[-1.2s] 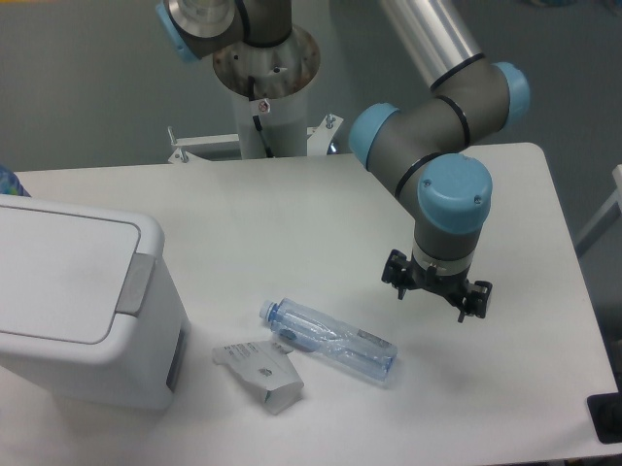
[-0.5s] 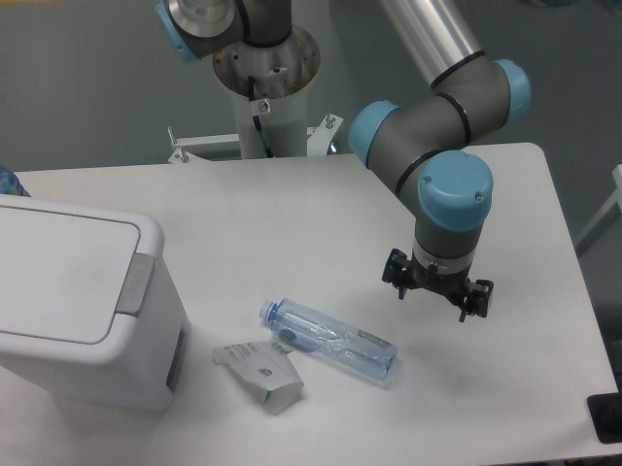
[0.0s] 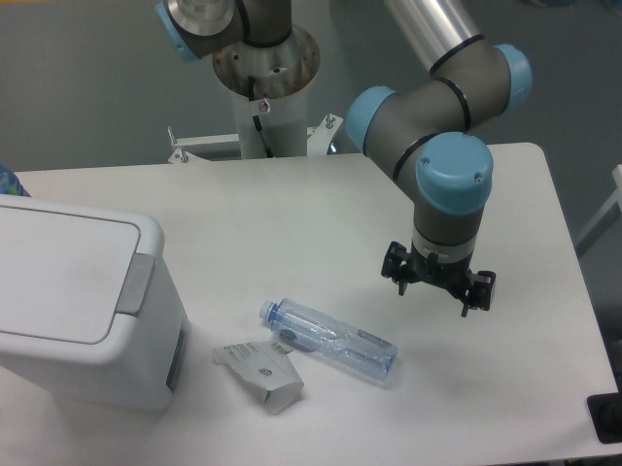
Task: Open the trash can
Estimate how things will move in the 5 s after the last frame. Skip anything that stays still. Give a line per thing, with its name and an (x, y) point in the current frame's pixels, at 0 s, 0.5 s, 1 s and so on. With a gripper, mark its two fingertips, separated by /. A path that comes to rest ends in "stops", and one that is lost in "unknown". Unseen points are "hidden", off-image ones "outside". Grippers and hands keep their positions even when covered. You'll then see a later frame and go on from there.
gripper: (464, 309)/(407, 289) (437, 307)/(375, 294) (389, 323)/(320, 318) (345, 330)/(269, 330) (258, 306)/(179, 298) (222, 301)/(146, 290) (219, 305)/(144, 294) (220, 306)/(145, 295) (220, 306)/(144, 294) (364, 317)/(291, 311) (466, 313)/(401, 308)

